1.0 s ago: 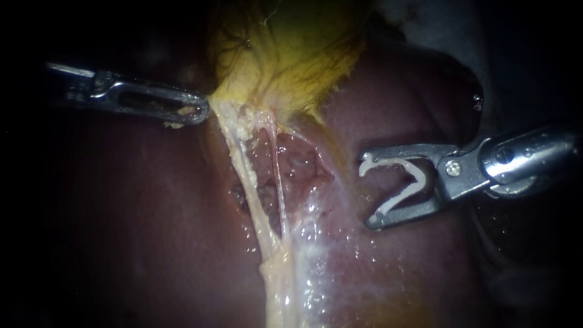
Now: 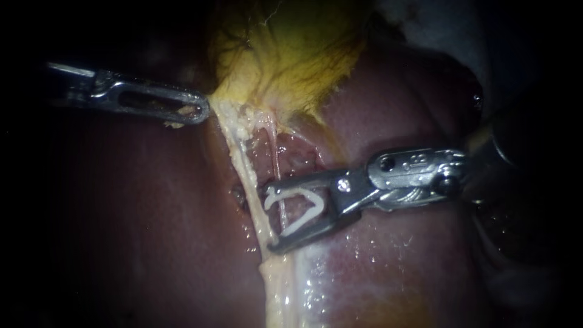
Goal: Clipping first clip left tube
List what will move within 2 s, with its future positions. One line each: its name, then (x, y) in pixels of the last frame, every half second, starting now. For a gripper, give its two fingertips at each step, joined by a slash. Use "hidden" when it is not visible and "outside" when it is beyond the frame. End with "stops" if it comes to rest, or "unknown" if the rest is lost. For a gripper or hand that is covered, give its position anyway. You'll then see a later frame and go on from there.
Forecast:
white surgical clip: (296, 210) (291, 210) (275, 218) (270, 236) (265, 255)
right gripper: (266, 188)/(271, 249) (262, 190)/(268, 244) (251, 198)/(257, 252) (242, 224)/(252, 269) (233, 251)/(248, 285)

